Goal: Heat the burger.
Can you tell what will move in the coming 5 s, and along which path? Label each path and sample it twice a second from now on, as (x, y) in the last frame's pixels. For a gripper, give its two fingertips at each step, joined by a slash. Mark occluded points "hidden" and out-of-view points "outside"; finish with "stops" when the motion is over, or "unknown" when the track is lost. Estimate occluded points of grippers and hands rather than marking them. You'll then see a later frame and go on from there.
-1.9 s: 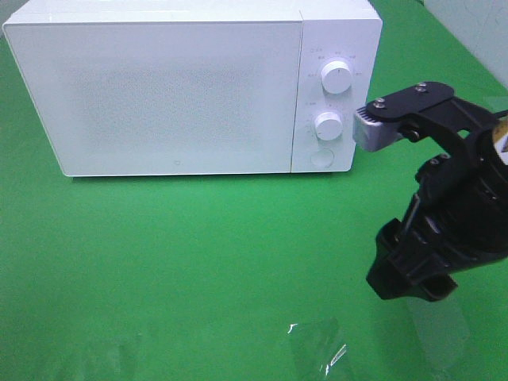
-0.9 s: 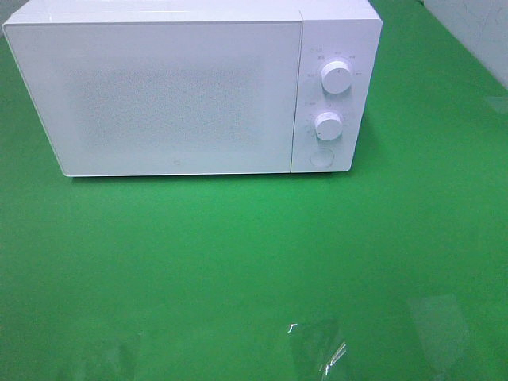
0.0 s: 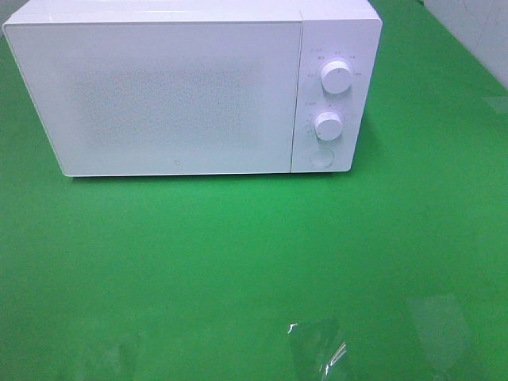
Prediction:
right gripper: outside outside outside outside outside outside outside (429, 106)/(429, 114) (405, 130)/(407, 137) (381, 154)/(384, 160) (378, 168)/(379, 176)

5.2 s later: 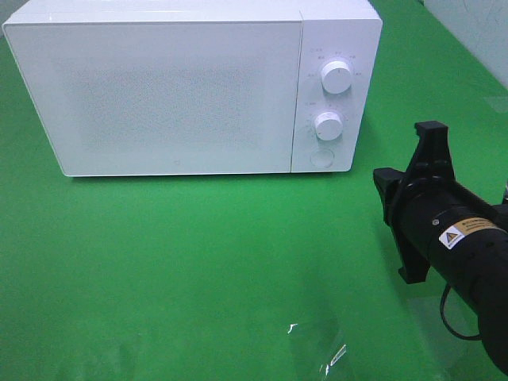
white microwave door: (165, 98) (165, 98) (165, 98) (165, 98) (165, 98) (165, 98) (159, 110) (150, 128) (108, 160) (92, 173) (84, 179)
right gripper: (379, 173)/(379, 181) (373, 171)/(373, 179) (353, 166)/(353, 173) (333, 160)/(333, 166) (328, 158)/(328, 164) (323, 156)/(323, 162) (321, 155)/(321, 161) (319, 154)/(319, 160) (320, 154)/(320, 160) (315, 161)/(316, 166) (308, 169)/(310, 175)

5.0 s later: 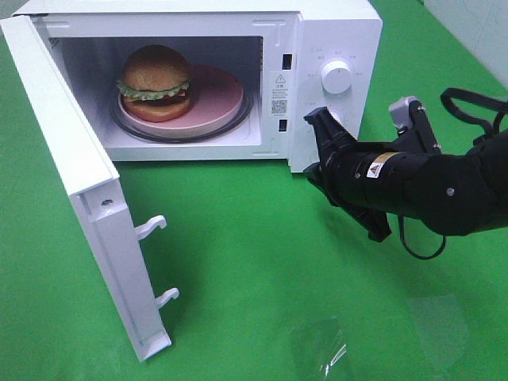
right gripper: (308, 169)/(310, 175) (315, 211)/(319, 215) (327, 246)/(333, 248) (342, 208)/(343, 217) (326, 158)/(332, 199) (303, 107)/(315, 184) (269, 73)/(287, 171) (229, 72)/(250, 164) (210, 77)/(230, 159) (200, 82)/(215, 152) (200, 92)/(210, 145)

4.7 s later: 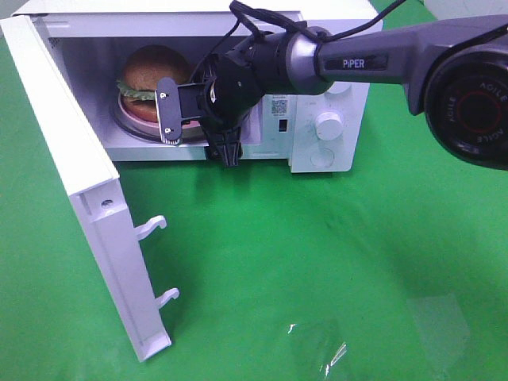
pink plate: (182, 101) (185, 101) (188, 102) (192, 108) (194, 120) (194, 135) (198, 138) (202, 141) (226, 147) (267, 160) (319, 187)
burger with lettuce: (156, 83) (161, 84) (166, 84) (170, 90) (170, 102) (167, 118) (170, 121) (173, 124) (195, 127) (236, 136) (285, 160)
right gripper: (198, 83)/(211, 149) (200, 98)/(209, 143) (202, 112)/(207, 136) (210, 123)/(213, 137) (221, 133)/(224, 146) (227, 148)/(230, 161) (236, 151)/(240, 164) (246, 154)/(249, 167) (275, 161)/(279, 174) (328, 175)/(331, 189) (394, 205)/(397, 221)

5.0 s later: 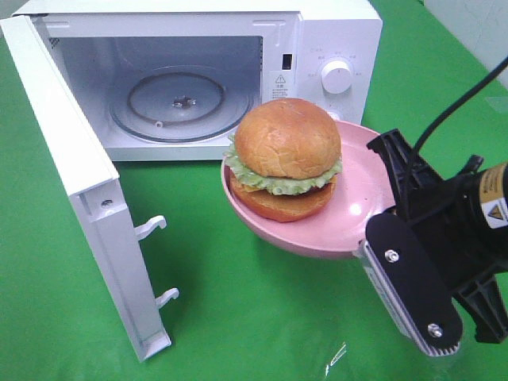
pink plate: (319, 187) (398, 205) (494, 206) hidden hidden hidden hidden hidden hidden (506, 278) (506, 278)
burger with lettuce: (285, 160) (362, 166) (462, 166) hidden hidden hidden hidden hidden hidden hidden hidden
right gripper: (394, 205)/(397, 221) (486, 225)/(489, 242) outside outside outside outside outside outside outside outside outside

